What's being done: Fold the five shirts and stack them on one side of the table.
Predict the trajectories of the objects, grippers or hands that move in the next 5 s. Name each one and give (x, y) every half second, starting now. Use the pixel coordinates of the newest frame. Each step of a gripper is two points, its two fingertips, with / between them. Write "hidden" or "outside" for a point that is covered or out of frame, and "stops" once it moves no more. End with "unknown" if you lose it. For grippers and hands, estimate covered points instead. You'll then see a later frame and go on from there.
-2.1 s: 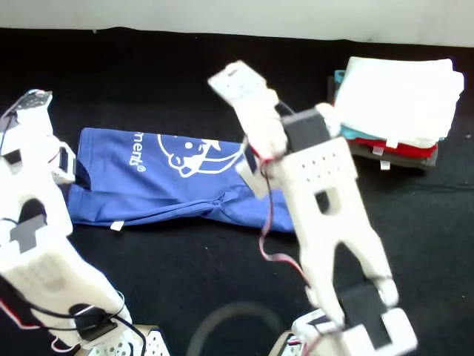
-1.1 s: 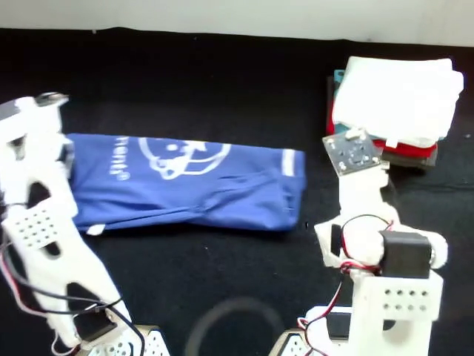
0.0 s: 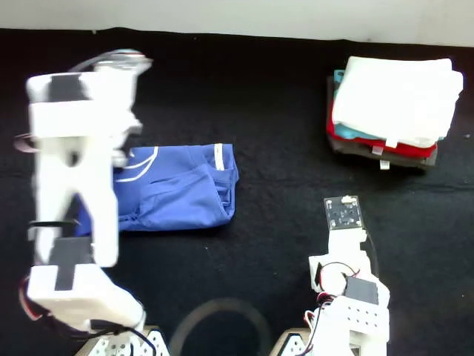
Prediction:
blue printed shirt: (153, 185) (174, 183) (178, 183) stops
left gripper: (121, 155)/(114, 156) (195, 163)/(189, 161) (220, 156)/(210, 155) (194, 144)/(172, 144) (192, 159)/(181, 155) (210, 144)/(201, 143) (224, 164)/(217, 162) (230, 199)/(224, 196) (233, 215)/(228, 211) (214, 207)/(208, 203) (174, 190)/(167, 187)

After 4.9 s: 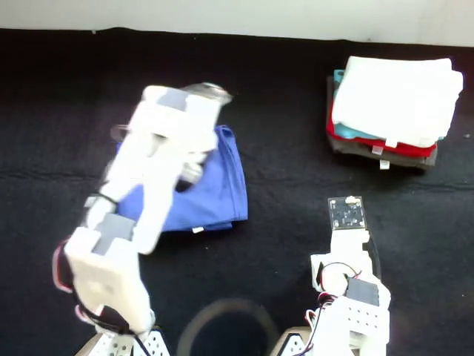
blue printed shirt: (181, 182) (181, 182) (179, 184) (179, 184) (179, 185) (179, 185) (179, 185) (179, 185) (180, 185) (191, 178) (249, 141)
left gripper: (182, 191)/(176, 188) (140, 187)/(133, 185) (119, 189)/(113, 188) (113, 212)/(106, 210) (120, 230)/(113, 229) (119, 230)/(113, 228) (115, 224)/(102, 224) (109, 218)/(89, 221) (104, 220)/(84, 224) (97, 223)/(77, 229) (99, 231)/(79, 236)
right gripper: (329, 266)/(342, 265) (329, 266)/(342, 265) (333, 251)/(347, 251) (279, 174)/(293, 168) (226, 148)/(237, 142) (231, 133)/(241, 129) (224, 144)/(243, 141) (197, 173)/(229, 171) (201, 187)/(231, 185) (219, 179)/(228, 176) (276, 134)/(284, 132)

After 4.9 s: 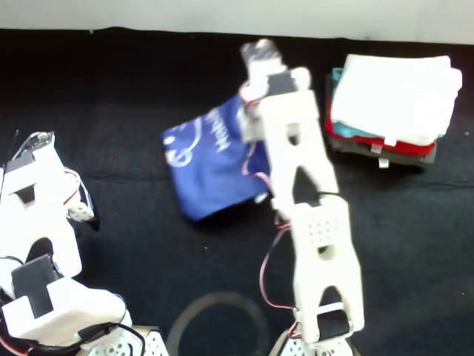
blue printed shirt: (233, 151) (304, 105) (355, 64) (378, 80) (390, 85) (393, 87) (397, 92) stops
left gripper: (98, 230)/(78, 235) (102, 235)/(82, 239) (103, 237)/(83, 241) (103, 237)/(83, 241) (103, 237)/(83, 241) (103, 237)/(83, 241) (103, 237)/(83, 241) (90, 216)/(70, 222) (85, 209)/(63, 218) (101, 239)/(81, 247) (117, 260)/(99, 267)
right gripper: (261, 142)/(270, 140) (323, 103)/(331, 102) (371, 68)/(379, 69) (407, 83)/(416, 83) (422, 86)/(430, 86) (427, 76)/(438, 77) (433, 96)/(451, 100) (425, 86)/(452, 90) (399, 68)/(435, 73) (361, 105)/(395, 110) (319, 202)/(347, 205)

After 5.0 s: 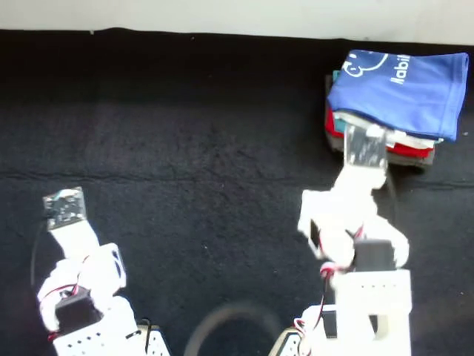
left gripper: (117, 260)/(99, 267) (160, 272)/(143, 270) stops
right gripper: (319, 202)/(347, 205) (299, 230)/(326, 239) (306, 259)/(320, 260) stops

